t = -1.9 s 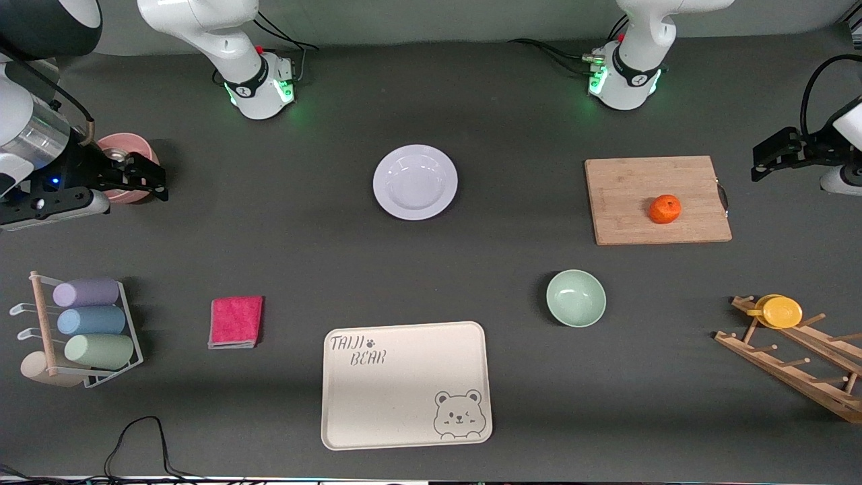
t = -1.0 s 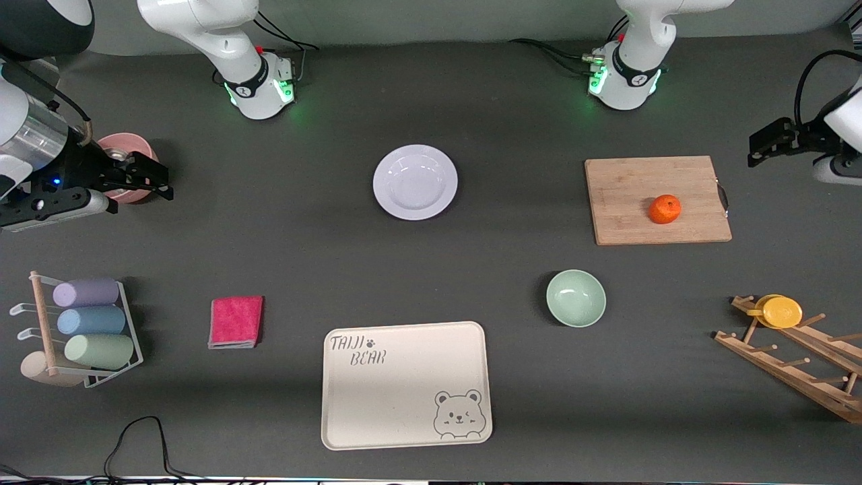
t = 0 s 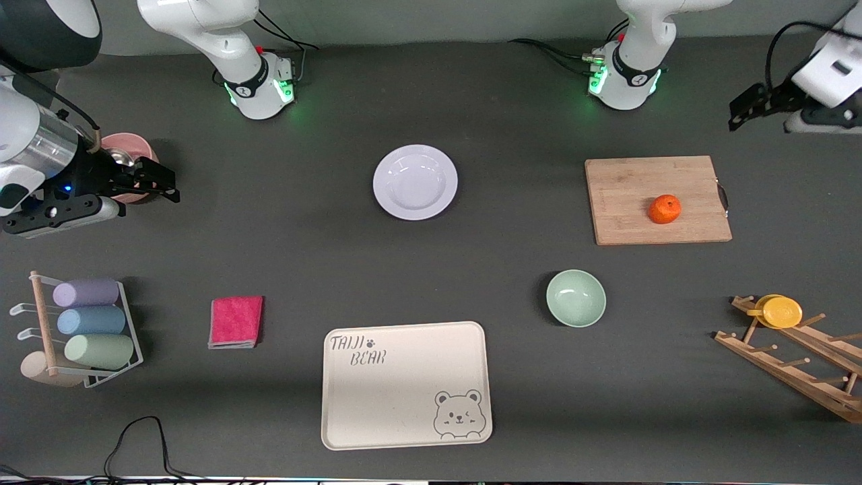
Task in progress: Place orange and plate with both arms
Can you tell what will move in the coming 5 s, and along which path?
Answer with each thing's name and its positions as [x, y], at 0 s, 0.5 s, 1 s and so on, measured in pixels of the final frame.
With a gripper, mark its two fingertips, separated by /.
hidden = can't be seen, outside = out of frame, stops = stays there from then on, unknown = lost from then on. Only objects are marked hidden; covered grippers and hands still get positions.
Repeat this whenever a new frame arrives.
orange: [665, 209] [665, 209] [665, 209] [664, 210] [663, 211] [676, 212] [726, 182] [694, 151] [548, 135] [437, 133] [423, 166]
robot's left gripper: [734, 125]/[785, 126] [688, 174]/[731, 176] [662, 196]/[700, 198] [650, 204]/[686, 206] [648, 205]/[680, 207] [655, 210]/[679, 211] [710, 181]/[742, 182] [693, 147]/[730, 146] [516, 131]/[549, 126] [421, 133]/[450, 128] [408, 166]/[432, 161]
robot's right gripper: [127, 211]/[177, 198] [129, 212]/[178, 200] [132, 215]/[181, 203] [137, 222]/[185, 210] [150, 226]/[195, 214] [166, 226]/[209, 213] [212, 232]/[242, 221] [218, 244]/[226, 242] [244, 246]/[245, 243] [275, 233]/[270, 225] [288, 222]/[283, 212]

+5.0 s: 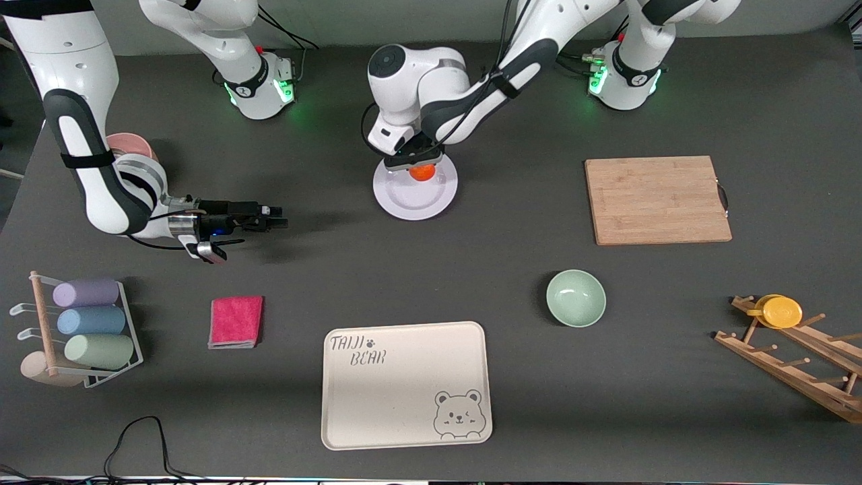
orange: [422, 168] [417, 178] [416, 182] [415, 185] [415, 183] [415, 183] [415, 183] [417, 184] [425, 186] [422, 194] [409, 202]
robot's left gripper: [408, 167]/[432, 162] [403, 176]/[426, 173] [401, 181]/[425, 177] [400, 174]/[434, 168] [470, 152]/[516, 145] [630, 169]/[684, 163] [723, 177]/[779, 172] [750, 185]/[808, 181] [747, 193]/[806, 189] stops
robot's right gripper: [288, 222]/[283, 212] [294, 224]/[292, 212] [310, 214]/[309, 203] [323, 206]/[323, 196] [346, 203]/[348, 193] [368, 198]/[372, 187] [380, 193]/[386, 181] [389, 190]/[392, 185] [393, 186]/[393, 185] [389, 195]/[389, 195] [372, 206]/[371, 205]

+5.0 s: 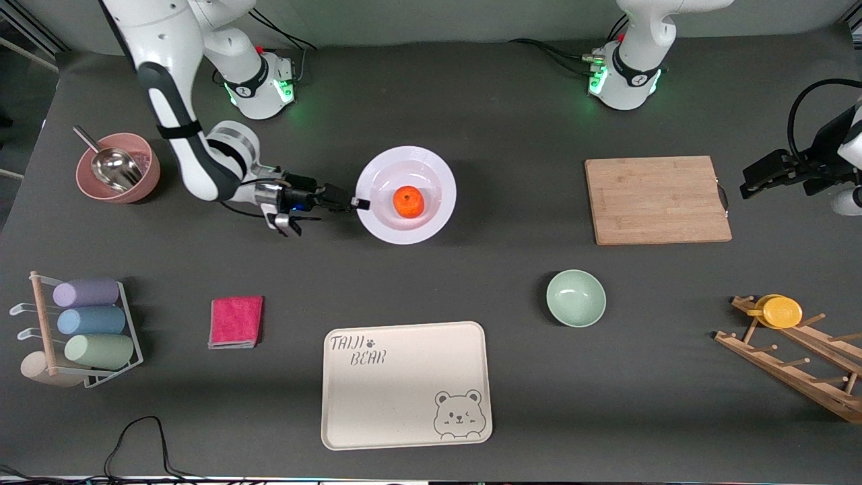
orange: [408, 202] [389, 236] [386, 313] [391, 368] [398, 383] [406, 384] stops
pale lavender plate: [405, 195] [386, 229] [384, 305] [388, 359] [396, 375] [404, 376] stops
robot's right gripper: [370, 207]/[370, 206] [342, 238]/[341, 237] [339, 317]/[339, 317] [346, 370]/[346, 370] [357, 385]/[357, 385] [370, 382]/[370, 382] [369, 382]/[369, 381] [355, 391]/[355, 387] [335, 398]/[339, 389] [303, 374]/[315, 366] [238, 325]/[267, 317]

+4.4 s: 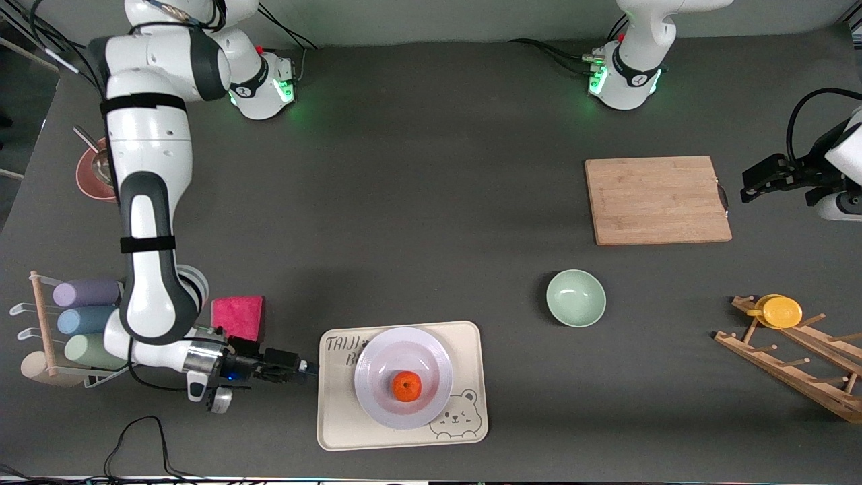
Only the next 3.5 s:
robot's right gripper: [309, 379]/[319, 371] [247, 333]/[274, 325] [182, 266]/[222, 257] [140, 217]/[184, 208] [125, 208]/[171, 205] [115, 185]/[161, 182] [137, 184]/[181, 179] [136, 203]/[180, 199]

